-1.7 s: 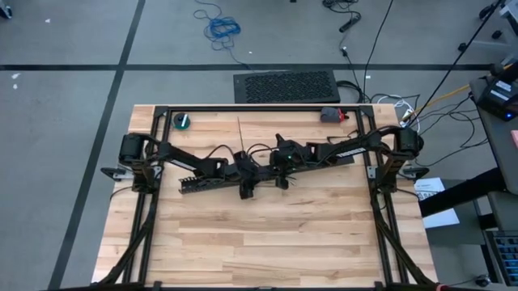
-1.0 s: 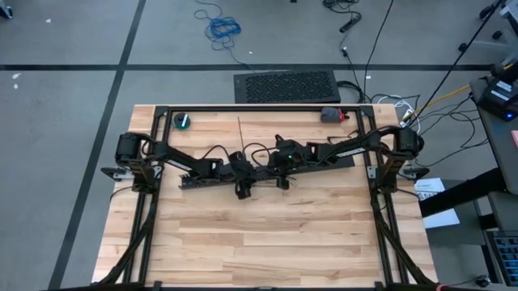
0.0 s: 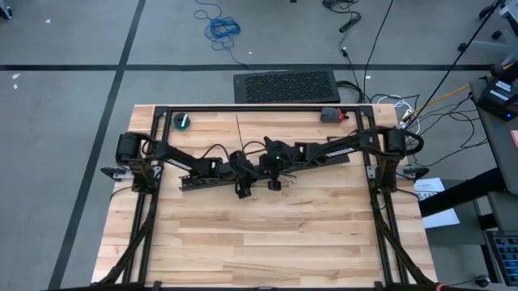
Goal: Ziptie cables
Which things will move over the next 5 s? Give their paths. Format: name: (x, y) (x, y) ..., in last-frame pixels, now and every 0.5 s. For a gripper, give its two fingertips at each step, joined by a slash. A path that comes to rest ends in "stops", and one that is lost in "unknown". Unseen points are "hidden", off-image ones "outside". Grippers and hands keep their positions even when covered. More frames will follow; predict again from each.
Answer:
black zip tie: (241, 145) (242, 144) (243, 144) (243, 144) (249, 143) (250, 143) (251, 146) stops
robot's left gripper: (255, 168)/(257, 179) (253, 163)/(257, 176) (246, 166)/(249, 179) (247, 166)/(250, 179) (250, 168)/(252, 179) (250, 169)/(252, 179) (251, 171)/(253, 186) (244, 173)/(247, 186) stops
robot's right gripper: (259, 175)/(259, 175) (259, 174)/(259, 174) (259, 174)/(259, 174) (259, 174)/(259, 174) (259, 174)/(259, 174) (252, 177)/(252, 177) (253, 176)/(253, 176) (253, 175)/(253, 175) (248, 175)/(248, 175) (254, 174)/(254, 174) (247, 176)/(247, 176)

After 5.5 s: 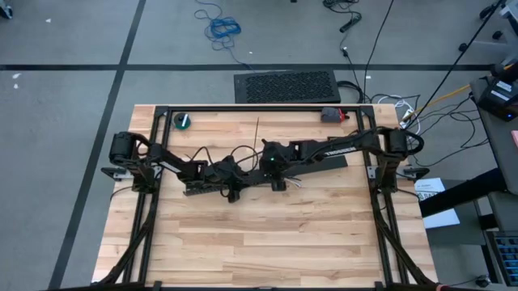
black zip tie: (255, 146) (259, 147) (259, 148) (259, 148) (261, 149) (263, 151) stops
robot's left gripper: (247, 174)/(249, 185) (252, 175)/(254, 187) (246, 173)/(247, 186) (240, 174)/(241, 187) (242, 175)/(243, 187) (242, 177)/(243, 187) (245, 180)/(245, 194) (234, 176)/(235, 191) (240, 179)/(241, 192) stops
robot's right gripper: (264, 173)/(264, 173) (255, 177)/(255, 177) (255, 177)/(255, 177) (256, 178)/(256, 178) (257, 177)/(257, 177) (250, 178)/(250, 178) (250, 180)/(250, 180) (251, 179)/(251, 179) (251, 179)/(251, 179) (245, 181)/(245, 181) (246, 174)/(246, 174)

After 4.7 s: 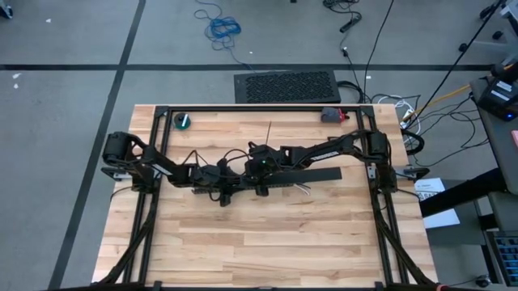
bundle of thin cables: (262, 182) (263, 182) (274, 179) (265, 180) (268, 180) stops
robot's left gripper: (242, 179)/(243, 190) (243, 178)/(244, 190) (254, 178)/(255, 189) (244, 178)/(245, 190) (250, 177)/(251, 189) (250, 177)/(251, 189) (251, 177)/(252, 189) (252, 174)/(254, 191) (241, 177)/(243, 194) (245, 177)/(247, 194) (245, 181)/(247, 193)
robot's right gripper: (243, 180)/(243, 180) (253, 176)/(253, 176) (249, 183)/(249, 183) (249, 183)/(249, 183) (244, 182)/(244, 182) (261, 175)/(261, 175) (254, 182)/(254, 182) stops

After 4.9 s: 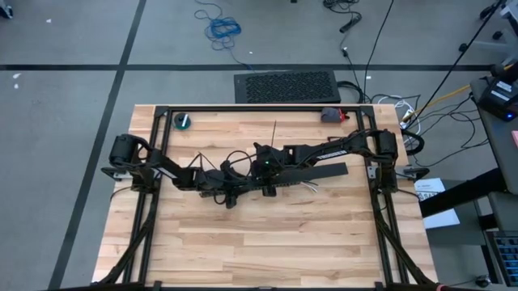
robot's left gripper: (245, 180)/(247, 193) (245, 182)/(246, 193) (245, 182)/(247, 193) (246, 183)/(247, 194) (247, 183)/(249, 195) (249, 182)/(250, 198) (236, 176)/(237, 192) (234, 178)/(237, 195) (238, 179)/(241, 195) stops

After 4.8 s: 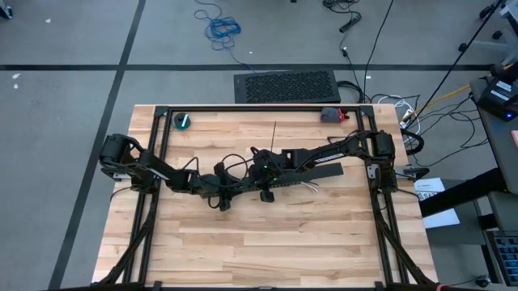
robot's left gripper: (240, 180)/(242, 192) (241, 180)/(243, 192) (241, 181)/(243, 192) (241, 180)/(243, 192) (237, 176)/(239, 193) (230, 174)/(234, 192) (230, 177)/(234, 194) (233, 180)/(236, 193) stops
robot's right gripper: (251, 188)/(251, 188) (247, 185)/(247, 185) (257, 180)/(257, 180) (251, 183)/(251, 183) (251, 183)/(251, 183) (251, 183)/(251, 183) (250, 182)/(250, 182) (250, 182)/(250, 182) (246, 184)/(246, 184) (241, 181)/(241, 181) (248, 182)/(248, 182)

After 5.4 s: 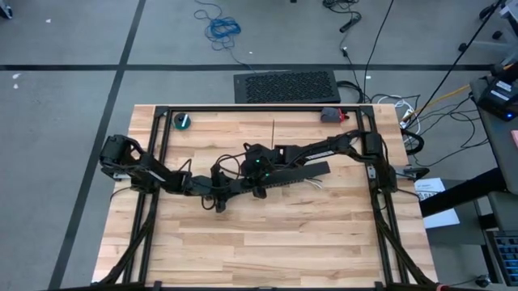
robot's left gripper: (237, 182)/(239, 194) (227, 182)/(230, 196) (227, 182)/(231, 195) (229, 183)/(232, 194) (229, 184)/(232, 195) (230, 184)/(232, 195) (228, 182)/(231, 197) (215, 176)/(220, 191) (192, 159)/(200, 175) (188, 174)/(196, 188) (208, 177)/(213, 192)
robot's right gripper: (242, 187)/(242, 187) (242, 187)/(242, 187) (243, 187)/(243, 187) (236, 188)/(236, 188) (242, 176)/(242, 176) (236, 187)/(236, 187) stops

